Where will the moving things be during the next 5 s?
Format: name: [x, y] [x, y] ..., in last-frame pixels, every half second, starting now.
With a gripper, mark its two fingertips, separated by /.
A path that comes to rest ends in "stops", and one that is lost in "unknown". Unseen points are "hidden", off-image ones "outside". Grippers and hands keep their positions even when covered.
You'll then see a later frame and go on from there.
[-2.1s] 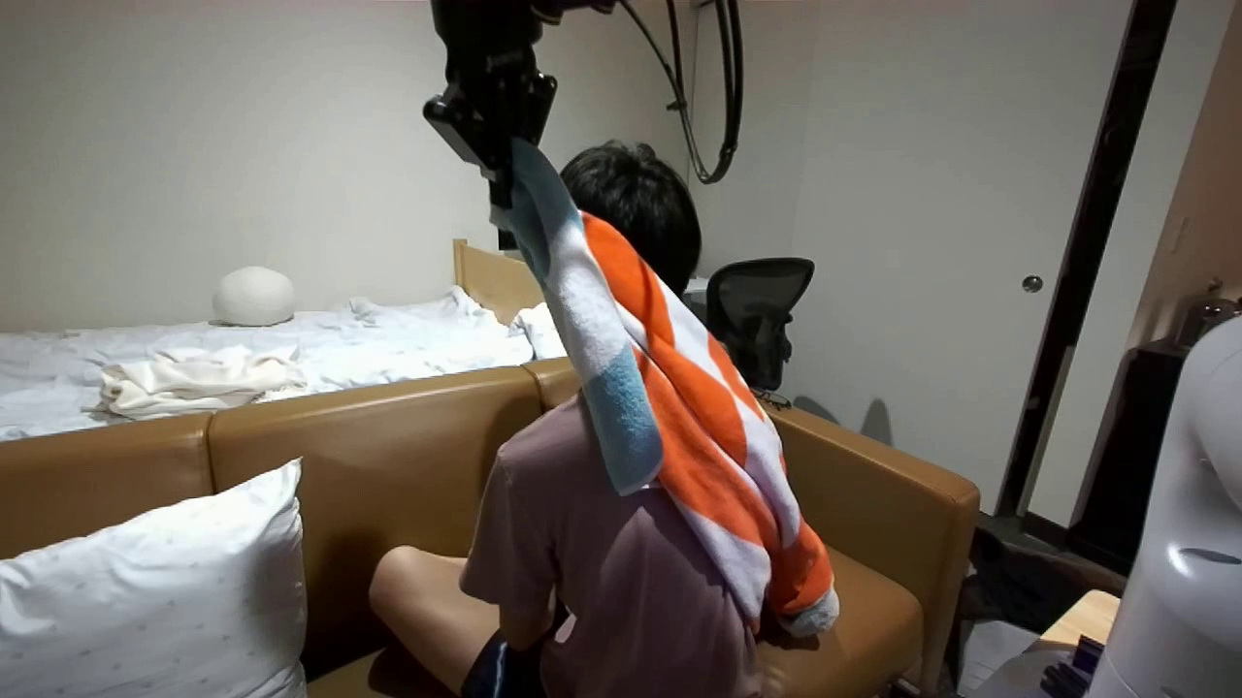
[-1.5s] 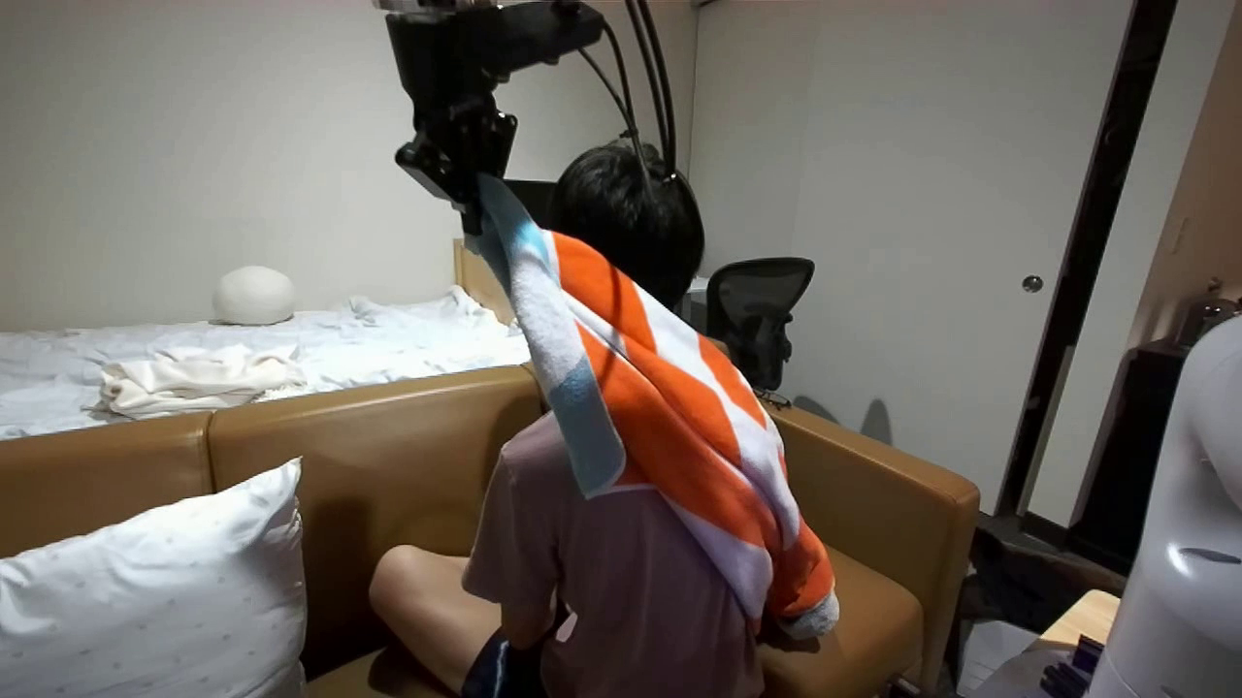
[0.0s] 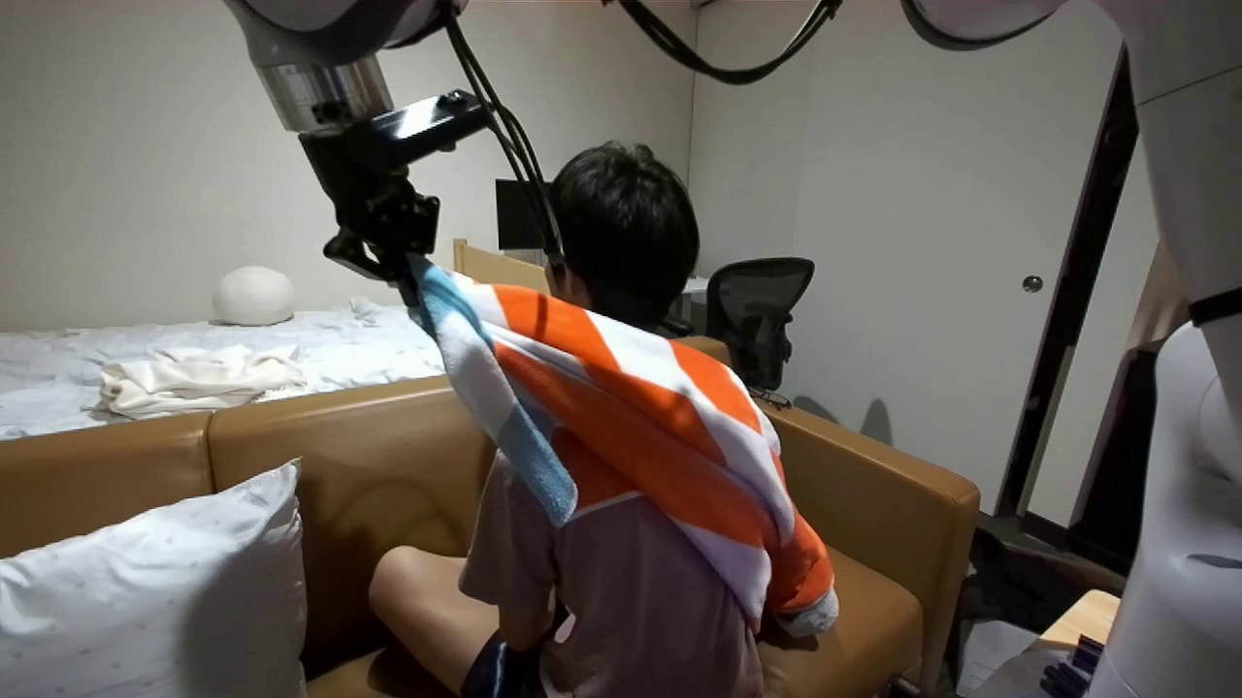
gripper: [422, 299]/[418, 302] [419, 295]/[415, 298] [418, 296]/[413, 299] [431, 304]/[427, 307] [440, 304]/[436, 307] [425, 320]/[420, 322] [424, 320]/[419, 323] [429, 320]/[424, 323] [430, 324]/[424, 327] [422, 335]/[416, 337] [419, 338]/[413, 340]

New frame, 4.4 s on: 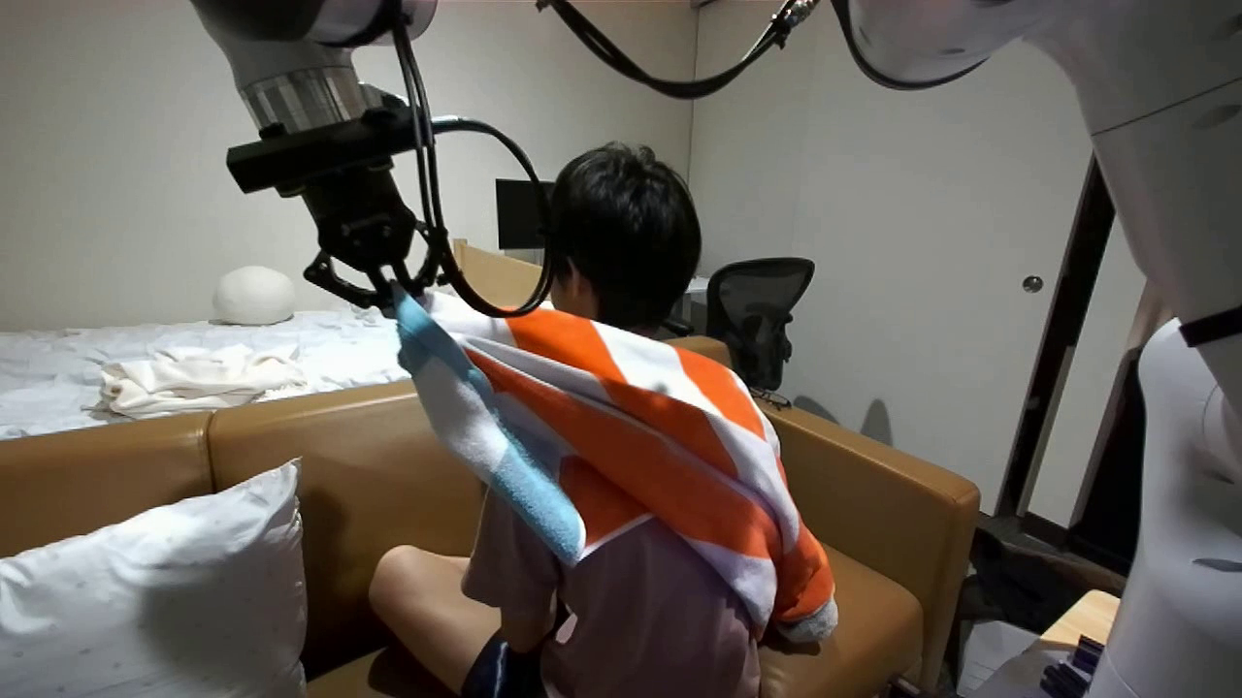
orange and white striped towel: [625, 438] [622, 440] [619, 442] [615, 450] [615, 450] [619, 453] [621, 459] [621, 463] [620, 463] [619, 468] [617, 537]
gripper: [423, 333]/[417, 336] [420, 338]/[414, 339] [412, 341]/[406, 342] [395, 349]/[389, 350] [395, 349]/[389, 351] [405, 353]/[398, 355] [414, 359]/[408, 360] [418, 359]/[412, 361] [415, 360]/[410, 361] [412, 360]/[406, 362] [419, 357]/[387, 365]

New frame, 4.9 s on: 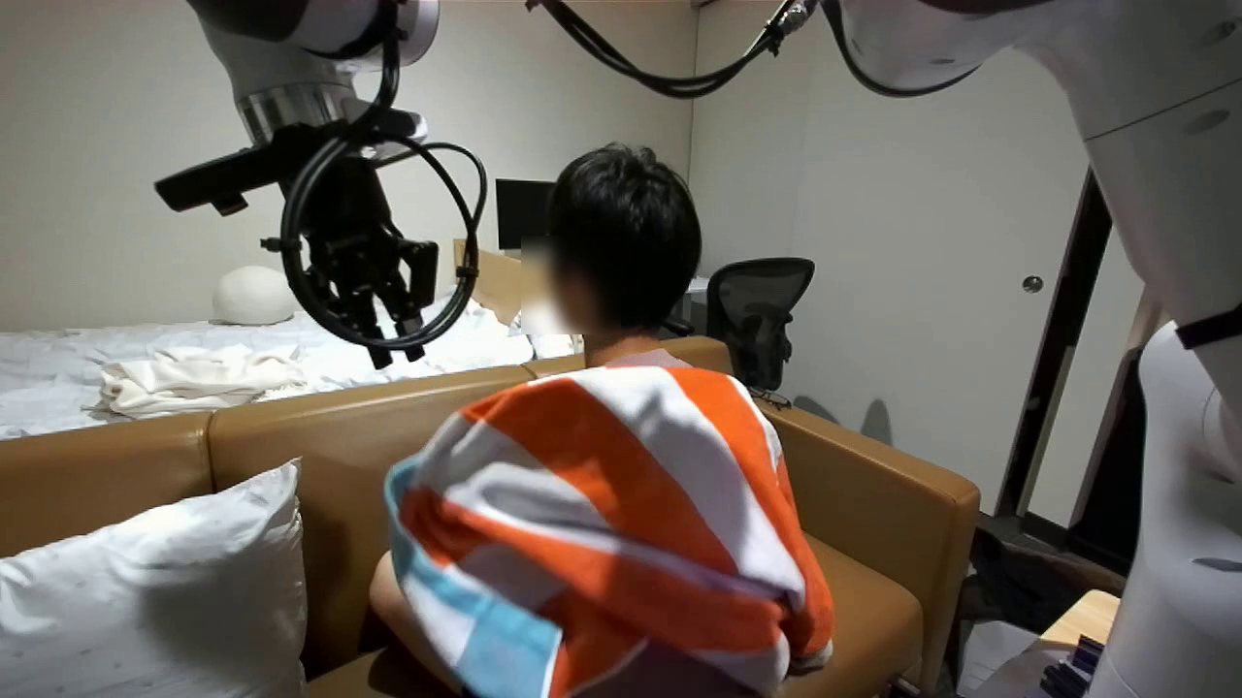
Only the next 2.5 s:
orange and white striped towel: [613, 535] [639, 546] stops
gripper: [418, 358]/[391, 365] [429, 347]/[363, 363] [415, 340]/[327, 356] [402, 339]/[310, 353] stops

